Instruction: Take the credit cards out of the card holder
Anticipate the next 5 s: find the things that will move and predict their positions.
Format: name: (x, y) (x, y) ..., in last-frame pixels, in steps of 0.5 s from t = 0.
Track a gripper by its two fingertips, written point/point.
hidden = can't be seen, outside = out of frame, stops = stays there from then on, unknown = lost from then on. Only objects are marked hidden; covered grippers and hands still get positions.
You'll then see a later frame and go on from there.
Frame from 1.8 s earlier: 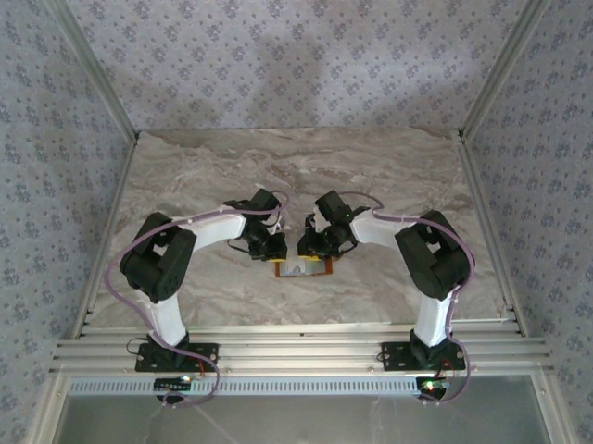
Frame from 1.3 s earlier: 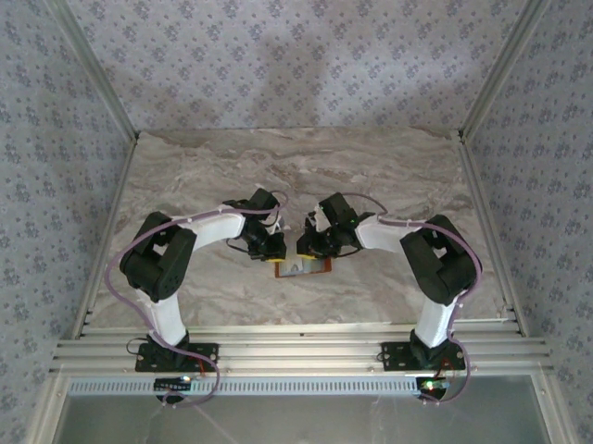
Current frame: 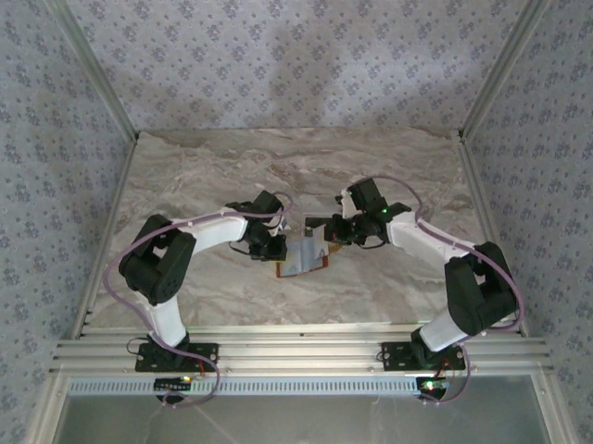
white credit card: (320, 242) (320, 231) (320, 219) (321, 207) stops
robot's left gripper: (279, 260)/(282, 260) (274, 261)/(278, 261) (262, 260)/(267, 260) (265, 267)/(270, 267) (269, 270)/(274, 270) (274, 274)/(279, 274) (276, 277)/(281, 277) (272, 267)/(277, 266) (253, 253)/(258, 251) stops
robot's right gripper: (325, 237)/(325, 237) (325, 202)/(325, 202) (323, 204)/(323, 204) (323, 205)/(323, 205) (318, 214)/(318, 214) (316, 214)/(316, 204) (320, 189)/(324, 176) (323, 203)/(328, 201) (292, 257)/(301, 256) (271, 263)/(281, 262) (273, 266)/(283, 265)

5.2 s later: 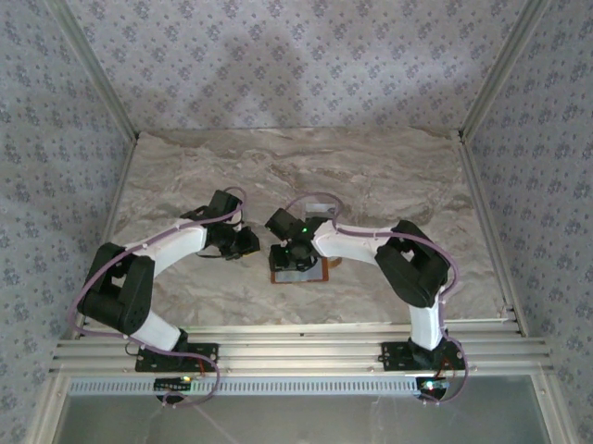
robot's left gripper: (253, 251)/(258, 250) (264, 257)/(268, 255) (281, 259)/(284, 257) (282, 264)/(284, 263) (280, 264)/(282, 263) (279, 264)/(281, 263) (277, 265)/(280, 264) (282, 261)/(284, 260) stops
robot's right gripper: (277, 267)/(287, 266) (286, 266)/(296, 266) (293, 265)/(301, 265) (294, 265)/(304, 265) (300, 263)/(315, 262) (312, 260)/(326, 259) (327, 260)/(340, 260) (302, 257)/(313, 258) (294, 258)/(304, 260) stops

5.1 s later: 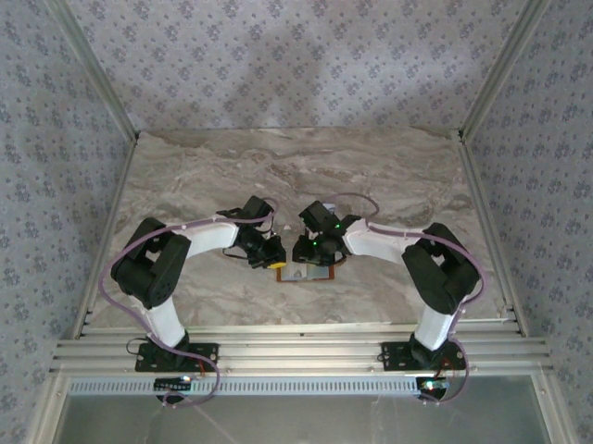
white credit card with dark print: (296, 265) (294, 265) (294, 265) (295, 265) (296, 265) (296, 264) (296, 262) (298, 261) (301, 261) (311, 257) (322, 240)
robot's right gripper: (298, 259)/(307, 261) (299, 256)/(308, 258) (295, 258)/(304, 260) (298, 260)/(306, 262) (298, 261)/(307, 263) (299, 258)/(303, 260) (300, 257)/(302, 258) (308, 256)/(308, 256) (302, 259)/(303, 260) (316, 254)/(316, 254) (327, 237)/(327, 237)

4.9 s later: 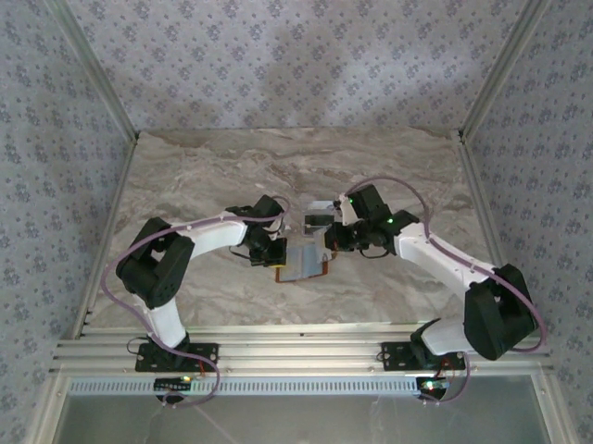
white credit card with dark print: (322, 245) (322, 218) (321, 205) (320, 201) (320, 207) (320, 207) hidden hidden hidden (321, 206) (321, 206)
robot's left gripper: (281, 265)/(282, 265) (275, 267)/(277, 266) (265, 262)/(269, 261) (256, 261)/(261, 260) (255, 261)/(259, 259) (254, 261)/(260, 259) (254, 261)/(260, 259) (257, 255)/(262, 254) (253, 256)/(257, 254) stops
robot's right gripper: (326, 243)/(326, 243) (328, 214)/(328, 214) (326, 203)/(326, 203) (323, 199)/(323, 199) (322, 209)/(322, 209) (320, 207)/(321, 201) (322, 190)/(324, 181) (312, 212)/(316, 210) (280, 257)/(288, 257) (277, 262)/(288, 260) (281, 265)/(289, 263)

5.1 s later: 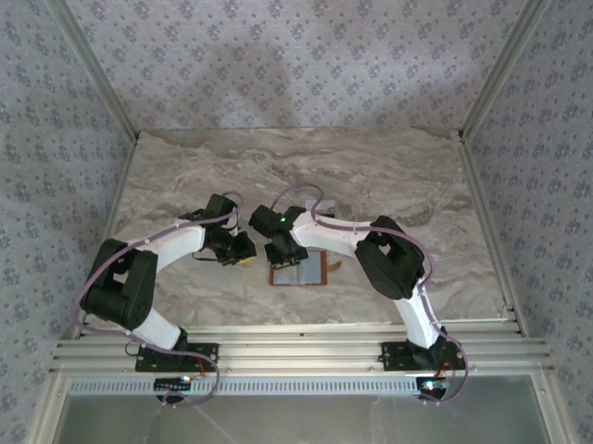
robot's left gripper: (250, 258)/(254, 256) (261, 263)/(265, 261) (274, 271)/(277, 269) (275, 269)/(278, 268) (273, 270)/(276, 269) (272, 271)/(275, 270) (275, 267)/(279, 266) (296, 267)/(300, 266) (300, 270)/(305, 270) (277, 261)/(281, 260) (274, 270)/(277, 269)
robot's right gripper: (283, 265)/(288, 263) (285, 264)/(286, 264) (286, 263)/(289, 263) (308, 262)/(317, 261) (317, 258)/(326, 257) (286, 256)/(294, 256) (304, 262)/(313, 263) (326, 257)/(335, 259) (330, 258)/(339, 260) (301, 259)/(309, 261) (288, 263)/(294, 265)

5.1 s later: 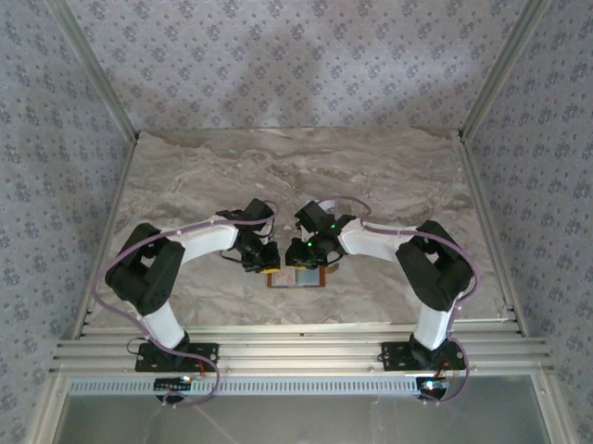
robot's right gripper: (289, 264)/(295, 266) (292, 267)/(297, 268) (296, 267)/(297, 268) (304, 267)/(304, 267) (299, 264)/(302, 265) (287, 264)/(291, 265) (288, 266)/(292, 267) (295, 265)/(300, 266) (290, 260)/(295, 261) stops

